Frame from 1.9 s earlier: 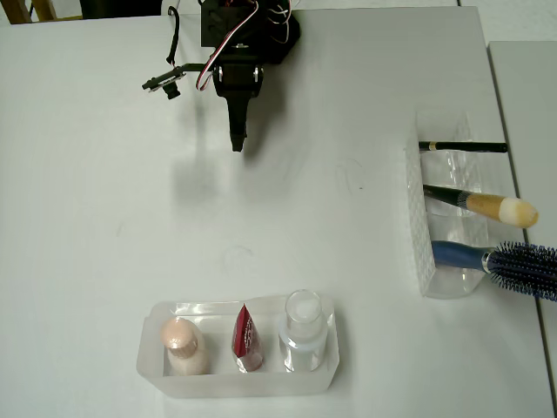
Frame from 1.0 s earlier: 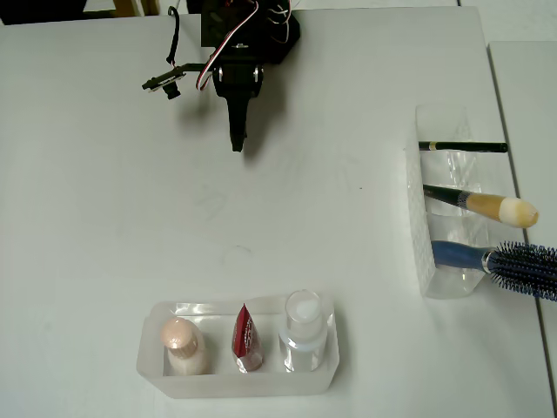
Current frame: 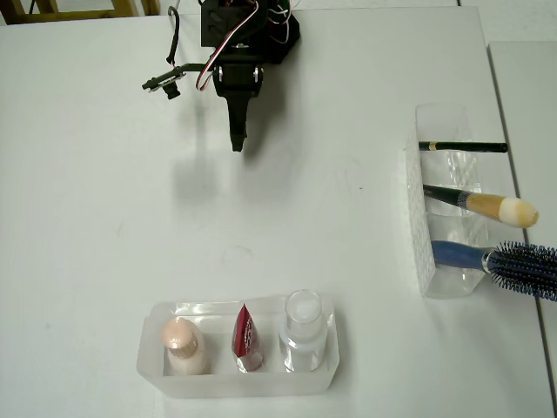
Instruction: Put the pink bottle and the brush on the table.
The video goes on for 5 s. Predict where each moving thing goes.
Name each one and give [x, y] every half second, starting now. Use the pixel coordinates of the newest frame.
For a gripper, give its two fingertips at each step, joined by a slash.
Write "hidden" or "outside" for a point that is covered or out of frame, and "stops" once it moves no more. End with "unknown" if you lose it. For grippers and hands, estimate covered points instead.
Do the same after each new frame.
gripper: [239, 150]/[239, 150] [239, 150]/[239, 150] [239, 150]/[239, 150] [239, 150]/[239, 150] [239, 150]/[239, 150] [238, 150]/[238, 150] [235, 137]/[235, 137] [228, 123]/[228, 123] [214, 124]/[214, 124] [198, 144]/[198, 144] [188, 182]/[188, 182]

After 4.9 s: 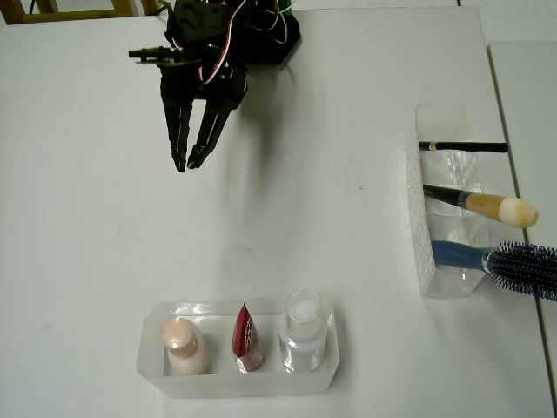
gripper: [188, 173]/[188, 173] [187, 216]/[187, 216] [180, 254]/[194, 256] [167, 282]/[210, 288] [143, 305]/[201, 316] [133, 329]/[200, 343] [134, 347]/[209, 361] [142, 363]/[203, 373] [142, 367]/[190, 376] [145, 368]/[183, 374] [151, 366]/[183, 372]

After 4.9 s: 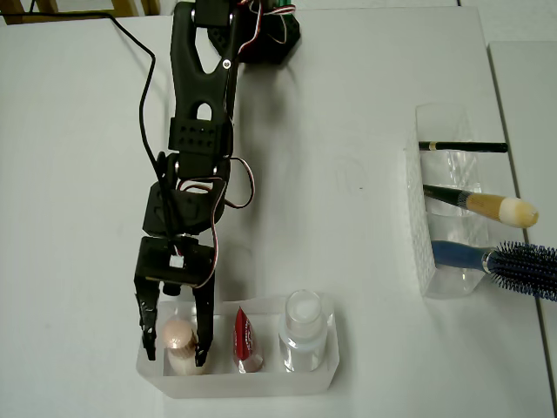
pink nail polish bottle: [184, 347] [177, 346] [171, 342] [171, 310] [174, 260] [168, 211] [129, 166] [91, 121] [69, 97] [60, 86] [60, 87]
gripper: [149, 366]/[186, 372] [152, 366]/[171, 370] [149, 364]/[167, 367] [153, 341]/[174, 343] [150, 290]/[171, 293] [155, 222]/[175, 225] [106, 164]/[123, 171] [64, 126]/[77, 136] [38, 94]/[48, 105] [30, 79]/[37, 91] [23, 74]/[28, 85]

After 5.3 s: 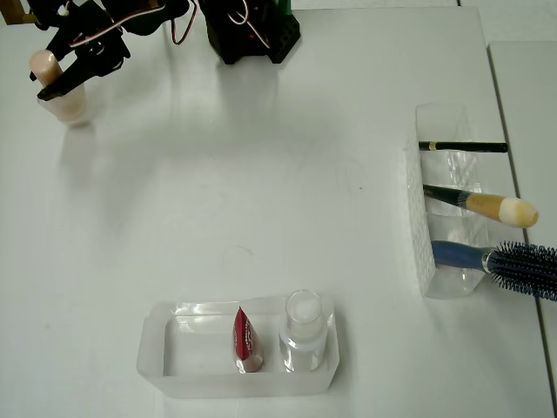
pink nail polish bottle: [60, 88] [68, 94] [73, 98] stops
gripper: [26, 76]/[31, 87] [36, 85]/[41, 96] [43, 88]/[47, 99] [45, 89]/[54, 110] [51, 87]/[72, 134] [41, 76]/[73, 140] [8, 47]/[47, 117] [28, 73]/[91, 128] [186, 158]/[276, 168] [275, 185]/[360, 174] [362, 204]/[427, 178]

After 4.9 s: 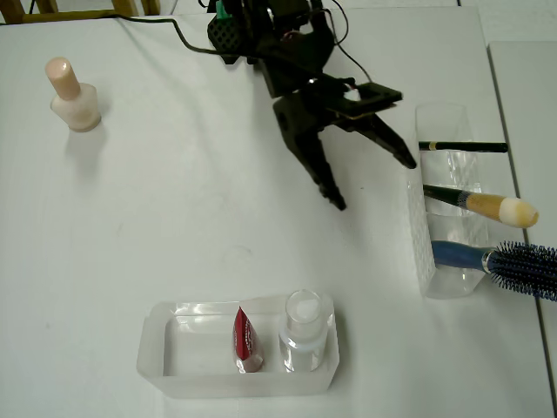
makeup brush with gold ferrule: [484, 204] [484, 204] [484, 204] [484, 204] [484, 204] [480, 206] [483, 194] [481, 165] [433, 129] [384, 92] hidden
gripper: [342, 206]/[411, 183] [419, 218]/[475, 185] [459, 229]/[504, 193] [486, 244]/[521, 212] [494, 247]/[515, 225] [497, 240]/[503, 233] [498, 229]/[501, 226] [502, 195]/[504, 193] [478, 143]/[481, 141] [397, 123]/[401, 121] [274, 128]/[278, 127]

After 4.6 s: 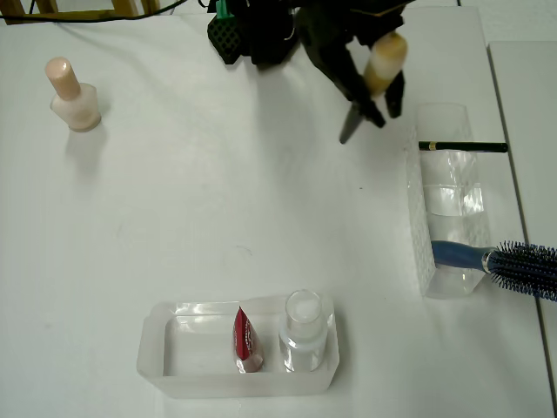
makeup brush with gold ferrule: [374, 84] hidden hidden hidden hidden hidden hidden hidden hidden [122, 148] [124, 149]
gripper: [378, 123]/[382, 121] [251, 127]/[255, 127] [176, 119]/[180, 119] [130, 107]/[133, 107] [102, 111]/[105, 112] [105, 121]/[108, 122] [108, 138]/[111, 139] [114, 148]/[117, 148] [113, 157]/[118, 158] [106, 162]/[130, 167] [100, 159]/[151, 172]

